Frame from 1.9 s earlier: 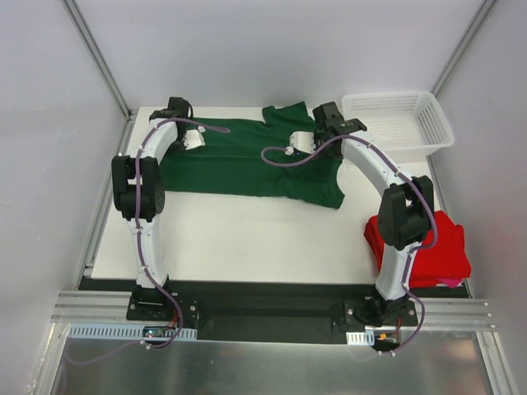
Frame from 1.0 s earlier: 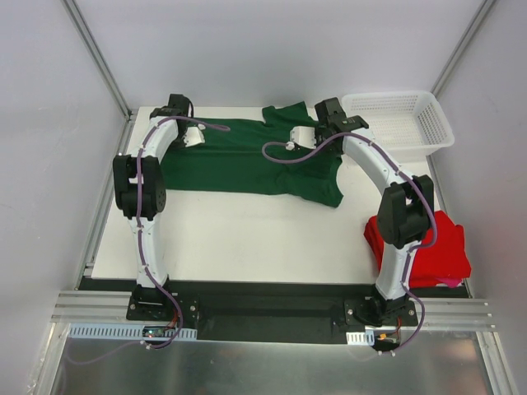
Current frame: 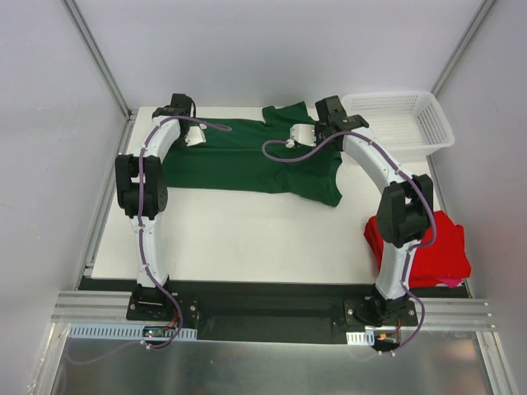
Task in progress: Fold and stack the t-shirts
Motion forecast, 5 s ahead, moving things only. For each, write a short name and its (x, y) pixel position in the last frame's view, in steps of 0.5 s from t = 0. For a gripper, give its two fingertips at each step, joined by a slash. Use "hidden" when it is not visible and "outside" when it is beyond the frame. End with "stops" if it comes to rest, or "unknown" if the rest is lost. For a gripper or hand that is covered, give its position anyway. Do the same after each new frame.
robot's left gripper: (153, 148)/(153, 148) (154, 148)/(154, 149) (150, 130)/(157, 156) (167, 153)/(173, 179) (167, 165)/(176, 189) (166, 158)/(175, 181) (166, 166)/(175, 189) (167, 166)/(175, 189) (167, 164)/(175, 188) (161, 170)/(170, 193) (161, 172)/(170, 195)
robot's right gripper: (337, 142)/(337, 142) (336, 144)/(336, 144) (337, 149)/(339, 125) (328, 179)/(329, 158) (325, 196)/(328, 185) (334, 201)/(339, 191) (330, 205)/(337, 198) (328, 205)/(336, 199) (332, 204)/(333, 203) (333, 203)/(333, 203) (336, 200)/(336, 200)

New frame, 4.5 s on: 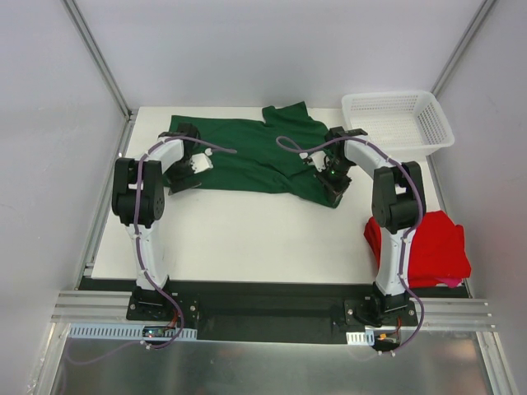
green t-shirt: (256, 154) (257, 154) (257, 155) (257, 156) (256, 161) (256, 167) (257, 174) (258, 181) (258, 186) (257, 190) (255, 192)
robot's left gripper: (161, 170)/(170, 193) (161, 172)/(170, 195) (162, 182)/(162, 182) (161, 183)/(161, 184) (160, 190)/(160, 190) (159, 202)/(159, 203) (160, 208)/(161, 209) (157, 211)/(157, 211) (154, 212)/(154, 212) (150, 211)/(151, 212) (147, 192)/(156, 216)
robot's right gripper: (333, 203)/(333, 203) (336, 200)/(336, 200) (336, 200)/(336, 200) (338, 200)/(338, 200) (342, 204)/(342, 204) (347, 208)/(347, 208) (344, 223)/(344, 223) (347, 229)/(347, 229) (349, 234)/(349, 234) (347, 236)/(347, 236) (344, 234)/(352, 215)

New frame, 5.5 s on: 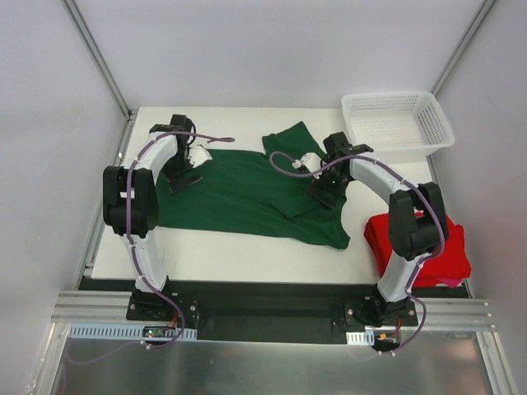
robot's left gripper: (160, 170)/(172, 193) (165, 170)/(177, 192) (165, 174)/(178, 196) (168, 176)/(179, 198) (169, 177)/(181, 199) (169, 178)/(180, 200) (169, 178)/(180, 201) (171, 178)/(181, 201) (172, 177)/(182, 200) (172, 178)/(182, 201) (169, 182)/(179, 206)
robot's right gripper: (326, 207)/(336, 186) (319, 209)/(328, 191) (319, 213)/(333, 196) (315, 200)/(330, 182) (317, 201)/(327, 190) (322, 196)/(330, 187) (327, 198)/(333, 191) (327, 203)/(330, 201) (322, 208)/(334, 195) (318, 208)/(328, 188) (309, 208)/(317, 186)

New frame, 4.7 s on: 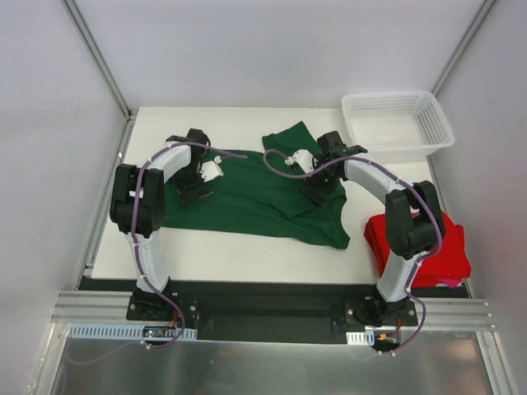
green t-shirt: (255, 192) (255, 192) (255, 192) (255, 192) (255, 191) (252, 186) (251, 182) stops
robot's left gripper: (171, 182)/(181, 205) (166, 184)/(177, 208) (157, 206)/(167, 229) (155, 211)/(166, 234) (155, 211)/(166, 234) (155, 211)/(166, 234) (156, 207)/(168, 231) stops
robot's right gripper: (314, 204)/(324, 183) (307, 215)/(313, 193) (296, 213)/(298, 189) (293, 218)/(292, 195) (295, 220)/(293, 197) (290, 210)/(289, 186) (289, 200)/(290, 176) (287, 199)/(289, 174) (289, 212)/(291, 188) (287, 201)/(287, 200) (286, 199)/(286, 199)

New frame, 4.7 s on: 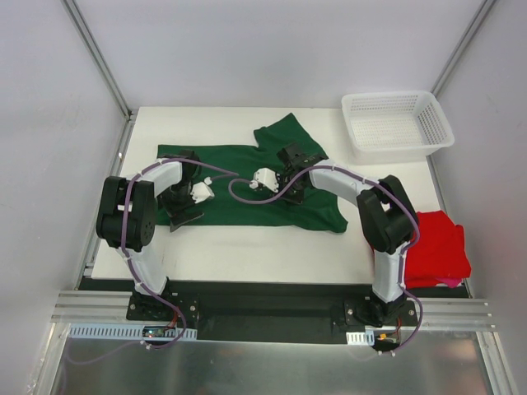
robot's right gripper: (288, 203)/(288, 203) (281, 189)/(281, 189) (277, 191)/(277, 191) (275, 183)/(275, 183) (275, 175)/(275, 175) (273, 167)/(273, 167) (279, 169)/(282, 150) (309, 181)/(311, 172) (312, 192)/(314, 184) (312, 186)/(314, 179) (314, 180)/(314, 180)

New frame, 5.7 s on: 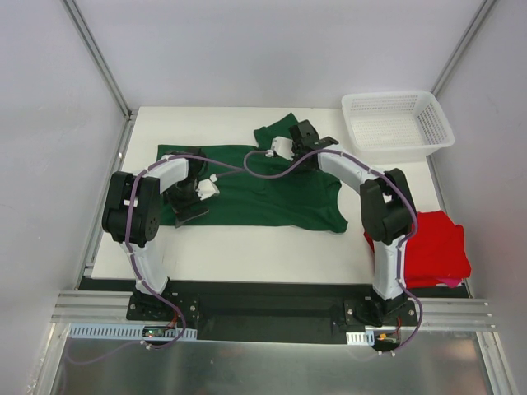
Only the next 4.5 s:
robot's left gripper: (166, 204)/(177, 226) (166, 204)/(176, 226) (166, 204)/(176, 226) (168, 194)/(180, 217) (171, 160)/(193, 174) (184, 175)/(204, 185) (185, 177)/(204, 187) (183, 182)/(202, 193) (178, 193)/(196, 205) (175, 196)/(194, 209)
robot's right gripper: (315, 161)/(315, 161) (323, 153)/(323, 153) (321, 160)/(324, 148) (314, 185)/(324, 165) (305, 198)/(320, 186) (306, 197)/(319, 181) (307, 192)/(318, 174) (315, 197)/(324, 179) (319, 207)/(328, 188) (319, 207)/(328, 188)

